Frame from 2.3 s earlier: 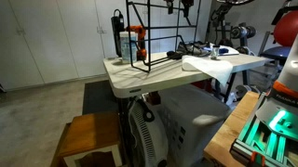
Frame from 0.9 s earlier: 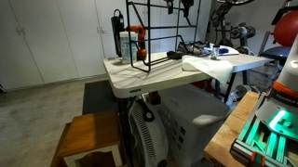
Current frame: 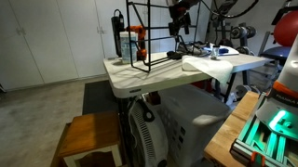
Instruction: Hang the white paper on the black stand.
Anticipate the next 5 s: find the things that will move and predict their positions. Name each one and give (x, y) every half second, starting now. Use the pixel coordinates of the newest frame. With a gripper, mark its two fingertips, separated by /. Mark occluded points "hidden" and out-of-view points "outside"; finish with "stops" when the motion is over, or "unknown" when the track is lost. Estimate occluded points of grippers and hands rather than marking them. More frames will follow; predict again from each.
white paper towel: (208, 68) (208, 68) (208, 68) (208, 68) (208, 68) (208, 68) (208, 68) (208, 70) (206, 65) (204, 57) (201, 47)
gripper: (187, 34)/(178, 42) (186, 40)/(180, 50) (182, 45)/(179, 55) (182, 56)/(183, 67) (181, 58)/(183, 67) (181, 61)/(182, 64) (181, 62)/(181, 62) (184, 54)/(184, 54) (192, 39)/(192, 39) (196, 33)/(196, 33) (203, 4)/(203, 4)

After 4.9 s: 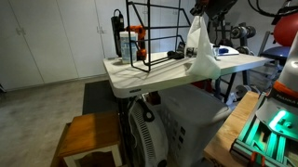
white paper towel: (202, 50) (199, 40) (196, 29) (193, 19) (189, 21) (186, 31) (182, 36) (180, 37) (180, 38) (179, 39) (178, 41)
gripper: (200, 14)/(200, 14) outside outside outside outside outside (171, 11)/(171, 11) (169, 10)/(169, 10) (167, 20)/(167, 20) (165, 26)/(165, 26) (165, 27)/(165, 27)

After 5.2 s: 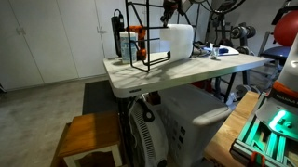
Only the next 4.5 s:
white paper towel: (177, 41) (176, 38) (175, 37) (174, 36) (173, 36) (175, 38) (177, 39) stops
gripper: (165, 26)/(165, 26) (162, 16)/(162, 16) (159, 13)/(159, 13) (157, 14)/(157, 14) (155, 17)/(155, 18) (157, 19)/(156, 25) (157, 16)/(156, 26) (160, 12)/(156, 19) (169, 11)/(163, 13) (187, 3)/(178, 3)

